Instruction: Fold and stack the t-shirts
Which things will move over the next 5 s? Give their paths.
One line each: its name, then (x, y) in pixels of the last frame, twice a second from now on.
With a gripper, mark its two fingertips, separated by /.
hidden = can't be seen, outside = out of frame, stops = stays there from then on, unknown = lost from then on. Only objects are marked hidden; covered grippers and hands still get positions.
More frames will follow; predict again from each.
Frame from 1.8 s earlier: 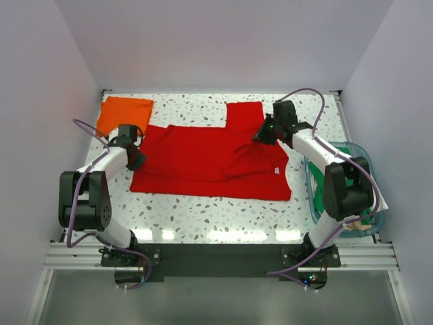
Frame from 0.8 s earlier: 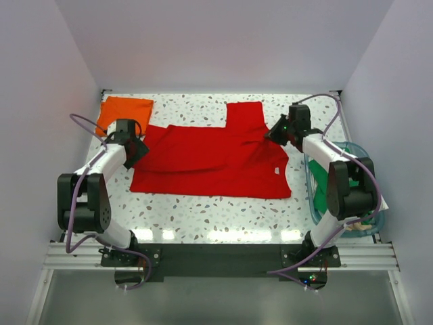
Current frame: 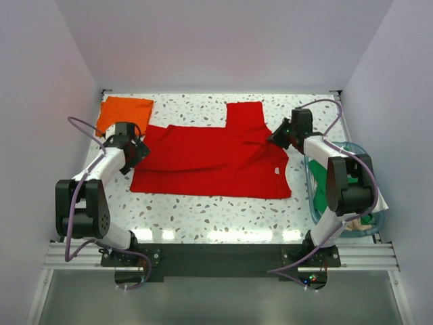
red t-shirt: (214, 158) (214, 158) (214, 158) (214, 158) (214, 158) (214, 158) (215, 163) (217, 171) stops
robot's left gripper: (130, 168)/(145, 156) (136, 168)/(150, 155) (141, 157)/(154, 144) (133, 178)/(144, 164) (134, 193)/(144, 181) (137, 185)/(137, 185) (135, 187)/(135, 187) (131, 197)/(140, 184) (131, 156)/(141, 145) (149, 130)/(155, 126) (147, 133)/(153, 129)
robot's right gripper: (268, 139)/(268, 139) (266, 138)/(268, 139) (269, 135)/(277, 142) (278, 182)/(286, 188) (280, 190)/(288, 196) (285, 194)/(285, 194) (291, 194)/(291, 194) (295, 199)/(304, 205) (281, 168)/(293, 174) (272, 132)/(282, 136) (269, 126)/(278, 130)

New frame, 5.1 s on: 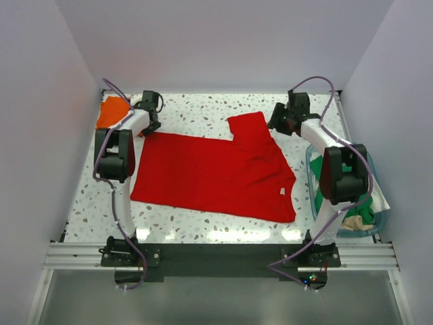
robot's left gripper: (147, 133)/(152, 130) (150, 131)/(150, 131) (151, 132)/(151, 132) (152, 132)/(152, 132) (153, 131)/(153, 131) (154, 125)/(154, 125) (153, 121)/(153, 121) (149, 128)/(149, 128) (146, 138)/(146, 138) (145, 143)/(145, 143) (145, 158)/(145, 158)
robot's right gripper: (268, 127)/(277, 130) (265, 126)/(275, 128) (261, 120)/(271, 121) (257, 120)/(262, 120) (263, 119)/(263, 119) (270, 107)/(270, 107) (280, 115)/(280, 115) (284, 136)/(284, 136) (286, 159)/(286, 159) (284, 171)/(284, 171) (283, 180)/(283, 180)

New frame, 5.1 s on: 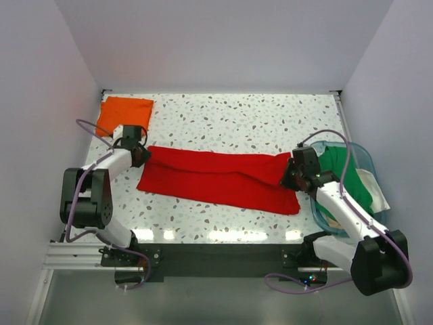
red t-shirt: (219, 179) (219, 179) (219, 179) (219, 179) (219, 179) (219, 179) (219, 179) (219, 172) (221, 167) (226, 169) (226, 169)
robot's left gripper: (143, 160)/(146, 157) (144, 155)/(152, 148) (153, 159)/(161, 151) (154, 166)/(162, 158) (154, 166)/(162, 159) (155, 167)/(163, 160) (169, 165)/(174, 162) (174, 174)/(174, 174) (196, 194)/(198, 193) (224, 194)/(233, 192) (204, 181)/(209, 180)
robot's right gripper: (280, 182)/(284, 183) (272, 169)/(283, 172) (269, 167)/(279, 170) (271, 170)/(271, 170) (256, 185)/(256, 185) (242, 194)/(251, 195) (254, 179)/(265, 184) (257, 166)/(268, 171) (238, 127)/(250, 128) (225, 121)/(242, 120) (237, 117)/(252, 118)

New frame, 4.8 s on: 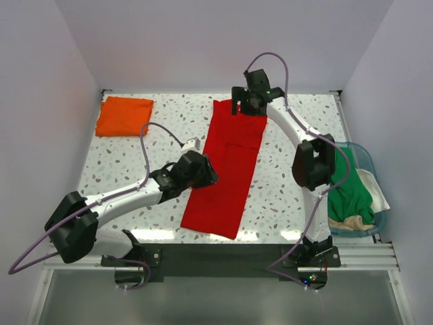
red t-shirt: (226, 169) (226, 169) (230, 167) (234, 165) (234, 165) (234, 165) (234, 165) (234, 165) (234, 167) (233, 167) (233, 156)
robot's left gripper: (209, 179)/(218, 177) (200, 194)/(202, 194) (211, 198)/(212, 198) (214, 199)/(219, 198) (206, 204)/(215, 204) (200, 217)/(210, 217) (204, 224)/(211, 224) (208, 227)/(211, 226) (206, 229)/(206, 229) (203, 229)/(203, 229) (210, 181)/(210, 181)
robot's right gripper: (233, 114)/(251, 114) (237, 133)/(250, 134) (232, 124)/(245, 124) (230, 121)/(246, 121) (248, 142)/(266, 145) (255, 209)/(267, 213) (259, 226)/(268, 230) (256, 228)/(262, 231) (259, 230)/(259, 230) (260, 227)/(260, 227) (259, 185)/(259, 185)

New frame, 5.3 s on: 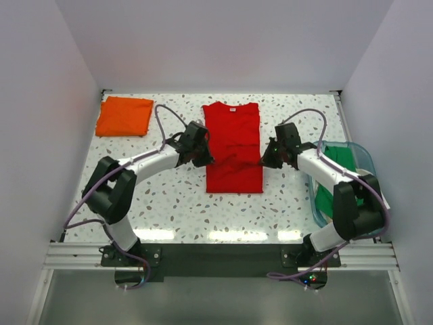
red t-shirt: (233, 148) (233, 146) (233, 145) (233, 145) (233, 146) (233, 146) (233, 146) (233, 146) (232, 150) (229, 167) (228, 176)
robot's left gripper: (213, 162)/(213, 162) (208, 150)/(208, 150) (199, 144)/(212, 140) (217, 153)/(217, 153) (216, 175)/(216, 175) (207, 175)/(214, 173) (203, 186)/(210, 184) (208, 184)/(211, 183) (206, 187)/(206, 187) (200, 210)/(200, 210) (193, 212)/(201, 210)
robot's right gripper: (260, 163)/(260, 163) (258, 153)/(258, 153) (255, 147)/(262, 150) (248, 154)/(254, 156) (249, 180)/(256, 182) (257, 179)/(263, 181) (259, 185)/(265, 187) (259, 186)/(263, 187) (258, 189)/(258, 189) (259, 214)/(259, 214) (258, 197)/(266, 200)

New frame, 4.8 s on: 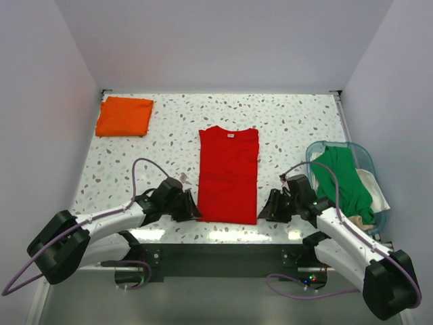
robot's left gripper: (196, 217)/(201, 216) (198, 191)/(205, 190) (197, 188)/(202, 187) (198, 188)/(202, 187) (198, 189)/(203, 187) (199, 188)/(203, 187) (199, 189)/(203, 188) (199, 189)/(204, 188) (198, 188)/(204, 186) (195, 184)/(202, 181) (191, 209)/(199, 207)
robot's right gripper: (259, 216)/(265, 218) (237, 143)/(242, 144) (211, 130)/(216, 130) (207, 133)/(212, 133) (211, 135)/(213, 135) (216, 130)/(216, 130) (222, 133)/(222, 133) (221, 136)/(221, 136) (218, 133)/(225, 132) (243, 135)/(251, 137) (255, 196)/(263, 199)

